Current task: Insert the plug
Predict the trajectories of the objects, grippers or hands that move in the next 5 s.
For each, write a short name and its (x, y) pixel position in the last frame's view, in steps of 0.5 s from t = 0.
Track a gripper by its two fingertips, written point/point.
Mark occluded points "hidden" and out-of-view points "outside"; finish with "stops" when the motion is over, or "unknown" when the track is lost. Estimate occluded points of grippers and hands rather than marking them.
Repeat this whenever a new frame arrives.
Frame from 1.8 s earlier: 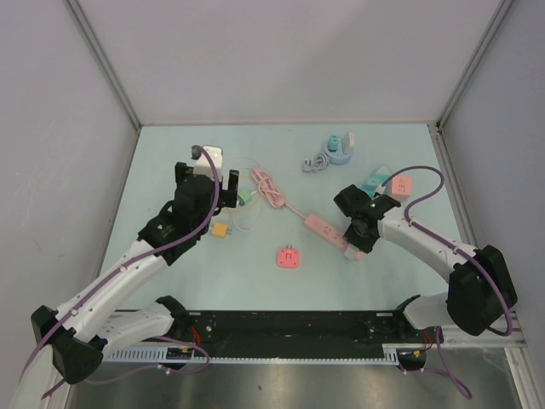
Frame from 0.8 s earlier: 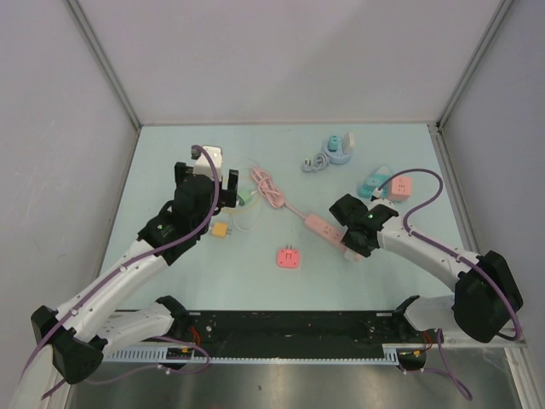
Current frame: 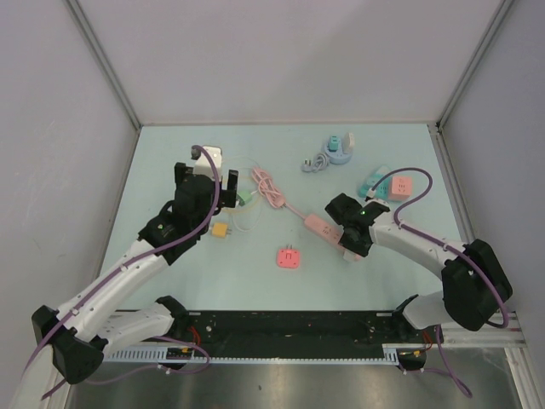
pink square plug adapter: (288, 257) (288, 257) (288, 257) (288, 257) (288, 257) (288, 257) (287, 257) (289, 251) (293, 244) (296, 236) (300, 230)
white charger block: (351, 254) (351, 254) (344, 261) (339, 265) hidden (339, 265) (339, 265) (339, 265) hidden hidden hidden
robot's left gripper: (194, 177)/(228, 182) (195, 177)/(229, 182) (195, 176)/(229, 181) (203, 178)/(236, 183) (245, 220)/(274, 227) (267, 246)/(296, 252) (276, 254)/(300, 257) (281, 252)/(300, 251) (280, 241)/(297, 232) (290, 238)/(303, 224) (294, 235)/(304, 219)
robot's right gripper: (350, 249)/(359, 253) (349, 246)/(360, 252) (339, 228)/(369, 239) (306, 252)/(336, 242) (314, 245)/(345, 238) (342, 238)/(373, 238) (344, 241)/(375, 242) (327, 246)/(357, 239) (299, 248)/(325, 234) (295, 239)/(310, 235) (295, 236)/(306, 234)

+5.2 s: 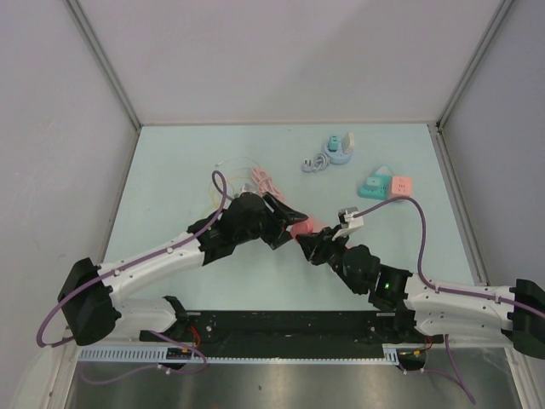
pink square plug adapter: (301, 228) (332, 224) (367, 219) (371, 222) (375, 225) (376, 226) (367, 231) (356, 238) (349, 240) (346, 241) (344, 241)
white charger block: hidden hidden (339, 265) (339, 265) (339, 265) (355, 250) hidden hidden hidden hidden (355, 241)
bundled pink cord: (268, 187) (268, 187) (268, 187) (268, 187) (268, 187) (270, 187) (268, 198) (264, 212) (261, 218) stops
robot's left gripper: (295, 233)/(306, 218) (275, 220)/(296, 206) (273, 194)/(294, 218) (305, 208)/(305, 237) (319, 213)/(314, 238) (319, 220)/(317, 232) (311, 234)/(313, 246) (304, 248)/(309, 258) stops
robot's right gripper: (299, 234)/(303, 233) (318, 228)/(322, 227) (363, 225)/(367, 226) (375, 228)/(379, 229) (373, 230)/(377, 231) (372, 231)/(376, 232) (364, 229)/(367, 230) (352, 241)/(356, 241) (345, 243)/(349, 242) stops

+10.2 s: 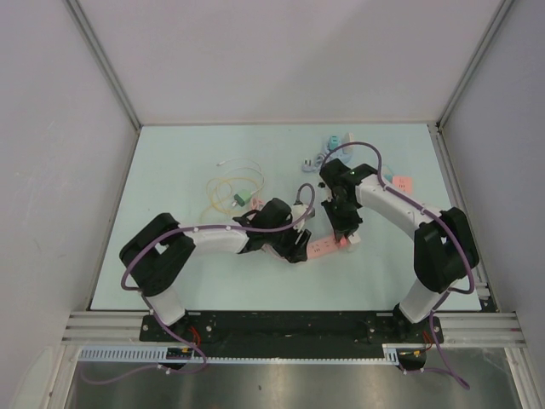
pink square plug adapter: (342, 238) (342, 238) (342, 238) (330, 239) (318, 240) (310, 228) (303, 227) (301, 236) (304, 234) (307, 230) (308, 229)
white charger block: (353, 239) (353, 239) (353, 239) (353, 238) (352, 237) (355, 250) (358, 259) stops
robot's left gripper: (295, 247)/(307, 258) (296, 248)/(305, 256) (298, 248)/(304, 252) (298, 247)/(303, 252) (297, 247)/(303, 251) (280, 223)/(298, 238) (269, 213)/(283, 233) (288, 221)/(287, 244) (300, 236)/(294, 246) (296, 235)/(290, 247) (288, 234)/(282, 249)
robot's right gripper: (339, 240)/(342, 239) (338, 242)/(341, 240) (338, 241)/(342, 240) (339, 240)/(343, 240) (320, 241)/(324, 240) (318, 233)/(322, 232) (305, 230)/(307, 228) (305, 240)/(305, 237) (302, 238)/(301, 235) (305, 238)/(305, 236) (314, 230)/(314, 229)

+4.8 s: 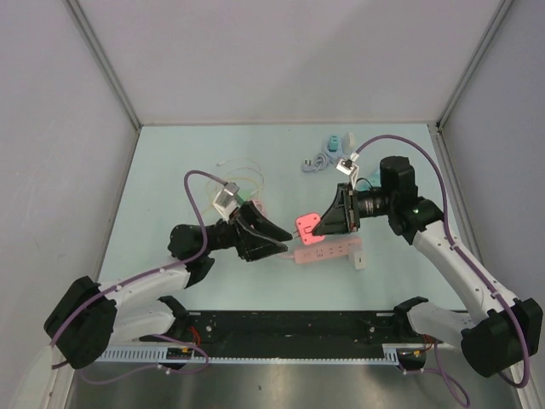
pink square plug adapter: (309, 228) (307, 229) (305, 229) (305, 229) (304, 229) (301, 226) (300, 225) (300, 223) (300, 223) (324, 209) (331, 212)
robot's left gripper: (292, 236)/(287, 246) (288, 221)/(288, 243) (295, 223)/(301, 239) (298, 230)/(298, 231) (296, 230)/(296, 231) (293, 227)/(293, 228) (293, 226)/(293, 227) (292, 225)/(293, 226) (292, 224)/(292, 225) (285, 216)/(298, 235) (293, 214)/(307, 235)
robot's right gripper: (313, 230)/(313, 229) (314, 231)/(314, 229) (307, 232)/(308, 230) (308, 232)/(308, 229) (307, 233)/(308, 229) (311, 235)/(317, 215) (298, 236)/(306, 222) (299, 228)/(305, 218) (300, 221)/(301, 220) (324, 207)/(326, 206) (335, 216)/(337, 215)

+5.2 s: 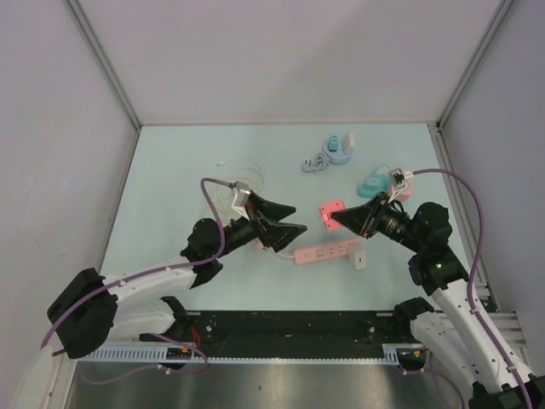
pink square plug adapter: (333, 214) (329, 214) (323, 218) (322, 218) (322, 218) (321, 217) (333, 211) (347, 207) (355, 211) (363, 215) (363, 216)
robot's left gripper: (296, 209)/(306, 225) (310, 214)/(311, 222) (313, 218)/(313, 223) (313, 220)/(313, 221) (313, 219)/(313, 220) (313, 218)/(313, 219) (312, 217)/(311, 228) (305, 200)/(322, 225) (305, 236)/(316, 266) (304, 241)/(312, 265) (306, 246)/(310, 259)
robot's right gripper: (334, 212)/(335, 212) (329, 213)/(330, 212) (323, 216)/(324, 215) (322, 216)/(323, 215) (322, 216)/(323, 215) (321, 215)/(322, 214) (326, 213)/(327, 212) (352, 203)/(355, 203) (361, 214)/(365, 213) stops

